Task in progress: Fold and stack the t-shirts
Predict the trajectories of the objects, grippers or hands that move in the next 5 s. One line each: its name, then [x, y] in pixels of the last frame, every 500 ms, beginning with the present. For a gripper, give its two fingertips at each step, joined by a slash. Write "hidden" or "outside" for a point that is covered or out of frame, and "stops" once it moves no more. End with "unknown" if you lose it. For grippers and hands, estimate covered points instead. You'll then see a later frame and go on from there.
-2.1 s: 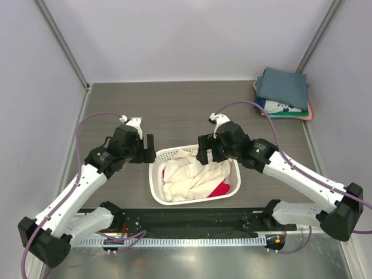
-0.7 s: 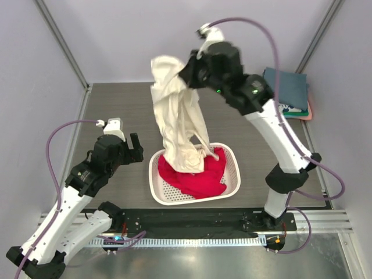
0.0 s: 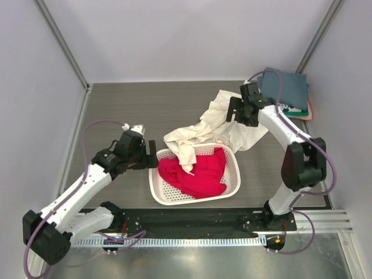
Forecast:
cream t-shirt: [216, 127] [211, 125] [203, 121] [202, 120] [201, 120] [201, 120] [201, 120] [201, 120] [200, 120] [198, 122] [192, 126]
white laundry basket: [195, 174] [171, 160] [126, 125] [108, 106] [95, 99] stops
red t-shirt: [194, 174] [172, 159] [129, 122] [110, 104] [98, 96] stops
robot's left gripper: [140, 164]/[158, 162] [140, 165]/[142, 165] [89, 148]/[90, 146] [88, 125]/[88, 124] [83, 123]/[86, 106] [151, 114]/[168, 111] [187, 132]/[201, 137] [180, 139]/[194, 144] [188, 146]/[188, 146] [161, 143]/[161, 143] [158, 161]/[158, 161]
robot's right gripper: [229, 121]/[246, 124] [224, 125]/[240, 129] [220, 126]/[236, 131] [218, 131]/[234, 136] [220, 132]/[235, 137] [243, 130]/[257, 140] [248, 136]/[260, 148] [247, 135]/[259, 147] [246, 136]/[258, 148] [250, 136]/[259, 145] [230, 141]/[238, 146]

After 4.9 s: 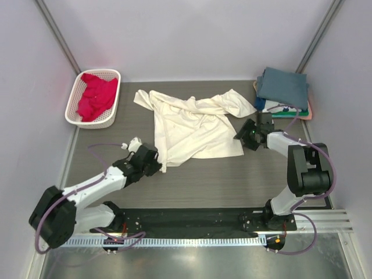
cream t-shirt: [194, 126] [177, 139] [161, 151] [161, 152] [161, 153] [161, 152] [189, 144] [199, 142] [200, 140] [197, 138] [196, 137]
robot's left gripper: [160, 165]/[160, 165] [122, 151]/[122, 151] [109, 159]/[127, 147] [151, 187]/[168, 184] [170, 196]/[187, 194] [171, 190]/[171, 190] [151, 187]/[162, 185] [190, 187]/[207, 188] [209, 182]/[209, 182] [150, 167]/[163, 164] [148, 174]/[161, 171]
robot's right gripper: [235, 138]/[244, 145] [206, 166]/[206, 166] [195, 151]/[210, 153] [213, 161]/[226, 160] [204, 168]/[214, 164] [206, 145]/[206, 145] [243, 129]/[253, 137] [245, 136]/[257, 144] [244, 138]/[256, 146] [237, 140]/[249, 147] [232, 146]/[243, 150]

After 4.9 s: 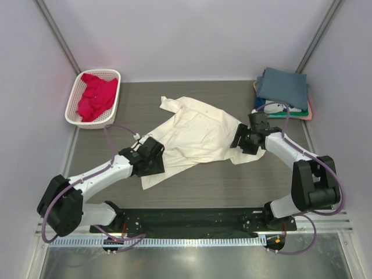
cream t-shirt: [196, 137] [196, 137] [196, 137] [194, 137] [194, 137] [203, 133] [214, 138] [210, 151] [187, 154] [184, 148] [184, 148]
robot's left gripper: [148, 173]/[161, 170] [146, 179]/[159, 176] [146, 179]/[159, 177] [146, 185]/[158, 182] [143, 187]/[154, 184] [155, 162]/[155, 162] [113, 123]/[113, 123] [103, 95]/[103, 95] [122, 107]/[129, 105] [128, 124]/[140, 121] [124, 157]/[135, 154]
robot's right gripper: [231, 147]/[243, 151] [233, 148]/[244, 151] [240, 154]/[240, 154] [244, 149]/[244, 149] [244, 150]/[245, 150] [258, 128]/[259, 128] [365, 114]/[366, 114] [367, 73]/[367, 73] [224, 88]/[240, 92] [221, 86]/[237, 92] [206, 101]/[217, 105]

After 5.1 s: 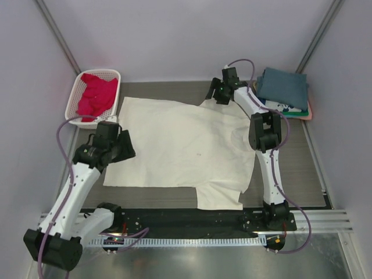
cream t-shirt: [184, 148] [184, 148] [184, 148] [184, 148] [184, 147] [184, 146] [184, 146] [184, 146] [186, 143] [189, 140] [191, 137]
robot's left gripper: [123, 156]/[135, 152] [121, 158]/[133, 154] [121, 157]/[133, 153] [121, 157]/[133, 153] [121, 157]/[133, 154] [121, 157]/[132, 153] [126, 158]/[136, 154] [132, 161]/[141, 156] [127, 163]/[135, 158] [116, 175]/[125, 167] [113, 187]/[122, 175]
robot's right gripper: [206, 99]/[216, 103] [204, 103]/[214, 106] [210, 105]/[219, 107] [214, 106]/[214, 106] [205, 99]/[205, 99] [185, 63]/[195, 69] [204, 82]/[219, 89] [212, 95]/[225, 102] [222, 84]/[236, 91] [225, 82]/[239, 91] [231, 129]/[247, 138]

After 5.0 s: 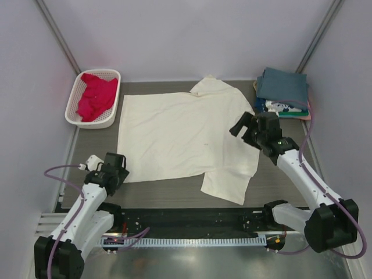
cream t-shirt: [191, 137] [191, 137] [191, 137] [191, 137] [190, 136] [189, 129] [189, 122] [189, 119] stops
robot's left gripper: [113, 187]/[122, 175] [121, 179]/[121, 177] [123, 174]/[123, 174] [125, 175]/[125, 175] [120, 167]/[120, 167] [124, 150]/[124, 150] [123, 135]/[123, 134] [122, 131]/[122, 131] [110, 131]/[122, 121] [115, 162]/[126, 150] [117, 160]/[127, 149]
robot's right gripper: [231, 130]/[247, 139] [233, 166]/[251, 175] [224, 193]/[243, 200] [233, 198]/[234, 199] [232, 183]/[232, 183] [239, 138]/[239, 138] [236, 110]/[236, 110] [236, 106]/[236, 106] [240, 109]/[257, 114] [243, 140]/[256, 149] [246, 139]/[256, 147]

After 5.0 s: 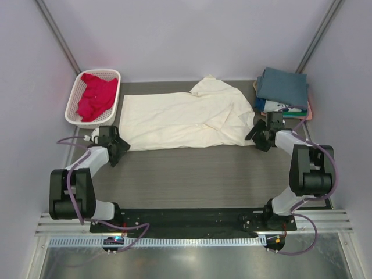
cream t-shirt: [189, 118] [189, 118] [192, 111] [190, 144] [189, 150] [187, 153] stops
robot's left gripper: [117, 160]/[127, 149] [125, 143]/[125, 143] [114, 124]/[114, 124] [113, 166]/[113, 165] [110, 183]/[116, 172] [96, 170]/[108, 157] [102, 160]/[114, 151] [103, 159]/[115, 150] [105, 146]/[117, 138] [112, 138]/[122, 132] [112, 134]/[120, 130]
robot's right gripper: [246, 139]/[256, 147] [250, 140]/[250, 140] [260, 118]/[260, 119] [264, 162]/[265, 164] [260, 162]/[267, 175] [232, 110]/[244, 117] [215, 88]/[227, 90] [208, 99]/[218, 99] [211, 100]/[211, 100] stops

